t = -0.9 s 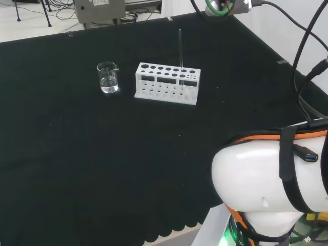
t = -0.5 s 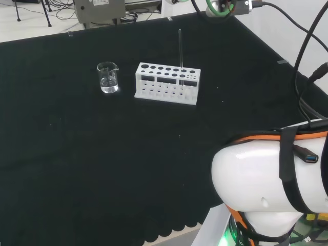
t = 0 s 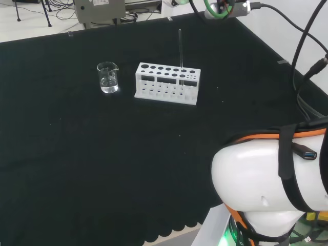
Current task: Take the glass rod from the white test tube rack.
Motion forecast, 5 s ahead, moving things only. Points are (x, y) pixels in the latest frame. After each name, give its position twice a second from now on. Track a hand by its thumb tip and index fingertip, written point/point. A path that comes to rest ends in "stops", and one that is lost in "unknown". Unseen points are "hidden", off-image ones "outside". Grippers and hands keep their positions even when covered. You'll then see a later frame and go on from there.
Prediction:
five-fingered robot hand: (167, 3)/(171, 0) (168, 1)/(172, 0) (169, 0)/(173, 0) outside outside outside (170, 4)/(175, 0) (170, 11)/(175, 0) (168, 19)/(174, 6) (167, 27)/(174, 13) (170, 35)/(175, 22)

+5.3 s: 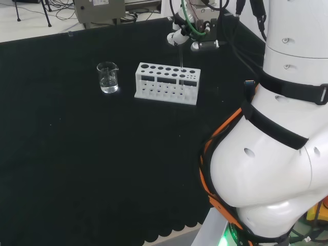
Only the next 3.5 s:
clear glass rod: (181, 60) (182, 60) (182, 60) (182, 60) (184, 56) (185, 49) (185, 38) (184, 29)
five-fingered robot hand: (171, 39)/(176, 26) (174, 38)/(176, 30) (176, 38)/(175, 34) (179, 37)/(175, 37) (180, 33)/(176, 31) (182, 26)/(178, 23) (178, 16)/(174, 14) (175, 9)/(171, 6)

